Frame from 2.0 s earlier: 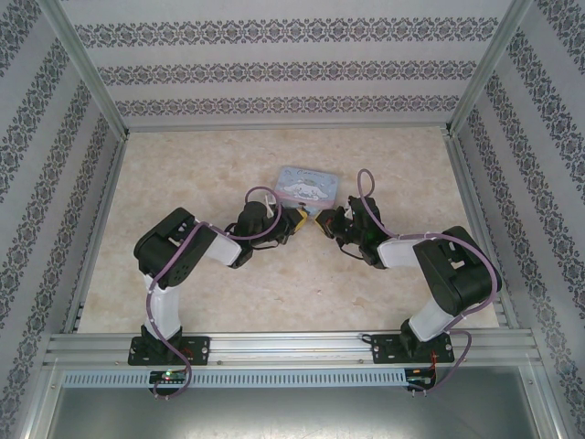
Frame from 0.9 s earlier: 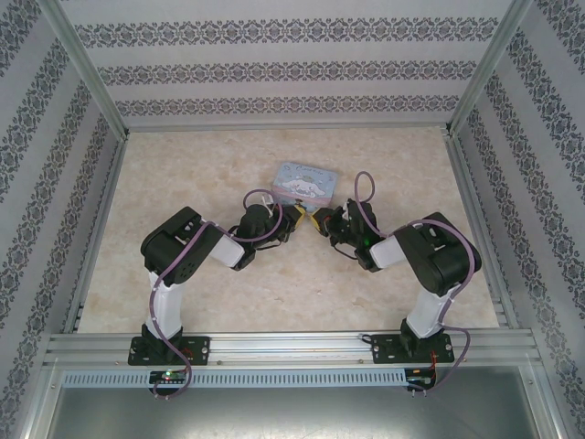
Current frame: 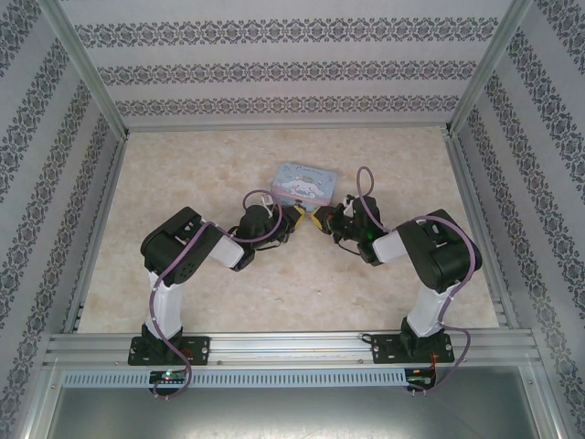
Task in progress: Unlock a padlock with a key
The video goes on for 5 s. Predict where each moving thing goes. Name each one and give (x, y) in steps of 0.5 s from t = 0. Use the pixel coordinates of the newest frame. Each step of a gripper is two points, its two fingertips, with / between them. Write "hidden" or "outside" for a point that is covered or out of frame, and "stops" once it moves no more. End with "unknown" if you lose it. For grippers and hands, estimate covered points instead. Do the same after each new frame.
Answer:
robot's left gripper: (304, 209)/(304, 209) (304, 210)/(304, 210) (303, 209)/(303, 209) (299, 205)/(299, 205) (299, 207)/(299, 206) (300, 206)/(300, 206) (300, 207)/(300, 206) (300, 208)/(300, 208) (307, 216)/(307, 216) (307, 220)/(307, 220) (308, 222)/(308, 222)
robot's right gripper: (311, 213)/(312, 213) (311, 214)/(311, 214) (310, 212)/(310, 213) (305, 207)/(306, 208) (306, 208)/(306, 209) (304, 206)/(304, 207) (304, 206)/(304, 206) (304, 205)/(304, 208) (307, 202)/(310, 218) (314, 225)/(321, 239) (316, 228)/(328, 226)

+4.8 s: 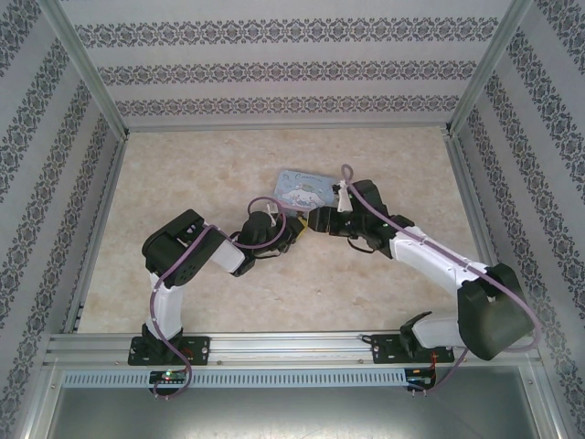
robot's left gripper: (307, 221)/(307, 221) (309, 224)/(309, 224) (309, 225)/(309, 225) (308, 224)/(308, 224) (307, 222)/(307, 222) (306, 223)/(307, 220) (291, 230)/(302, 215) (261, 203)/(284, 191) (245, 192)/(274, 185) (248, 180)/(277, 173) (251, 187)/(277, 180)
robot's right gripper: (309, 218)/(323, 220) (316, 236)/(325, 232) (311, 241)/(318, 237) (311, 234)/(317, 230) (313, 229)/(315, 228) (306, 230)/(320, 225) (302, 224)/(319, 224) (309, 213)/(326, 217) (307, 195)/(321, 199) (308, 215)/(319, 218) (303, 216)/(314, 218)

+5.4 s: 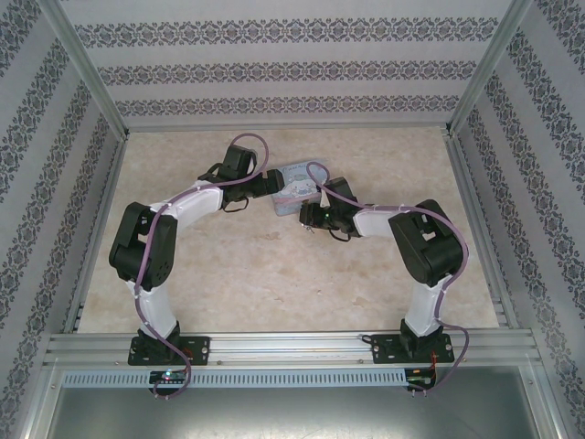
small blue padlock: (304, 216) (304, 216) (314, 220) (317, 221) (318, 220) (316, 218) (320, 215) (324, 207) (328, 198) (328, 206) (299, 240)
small silver key: (309, 228) (308, 228) (316, 232) (319, 234) (318, 233) (314, 230) (317, 227) (321, 217) (324, 208) (325, 215) (298, 250)
robot's left gripper: (253, 185)/(279, 177) (253, 183)/(280, 175) (254, 187)/(282, 182) (264, 192)/(293, 191) (264, 194)/(294, 195) (265, 194)/(295, 195) (268, 193)/(298, 194) (269, 193)/(299, 194) (271, 193)/(300, 194) (273, 195)/(302, 196) (268, 196)/(298, 197)
robot's right gripper: (301, 215)/(311, 217) (303, 217)/(305, 217) (318, 221)/(319, 221) (318, 222)/(319, 222) (319, 221)/(320, 222) (315, 219)/(316, 220) (321, 215)/(322, 215) (324, 208)/(325, 208) (328, 197)/(329, 198) (335, 204)/(335, 205) (291, 250)/(292, 250)

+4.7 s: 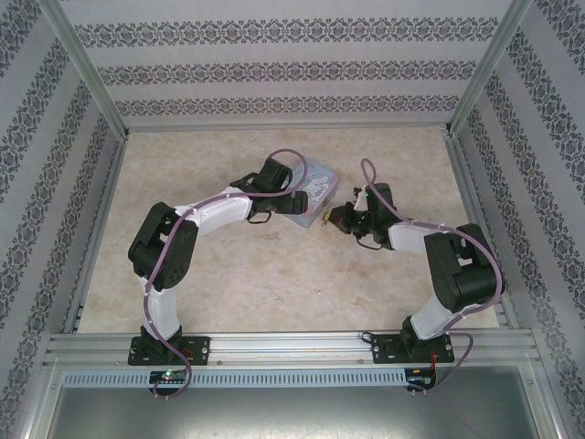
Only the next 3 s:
small blue padlock: (327, 214) (280, 257) stops
small silver key: (324, 223) (280, 268) stops
robot's left gripper: (273, 197)/(303, 198) (257, 187)/(288, 186) (234, 187)/(267, 185) (193, 198)/(229, 194) (166, 200)/(202, 196) (168, 208)/(200, 205) (172, 204)/(203, 203)
robot's right gripper: (327, 217)/(328, 217) (281, 259)/(282, 259) (290, 246)/(305, 253) (370, 193)/(397, 207) (404, 198)/(438, 210) (396, 206)/(428, 213) (384, 195)/(415, 197)

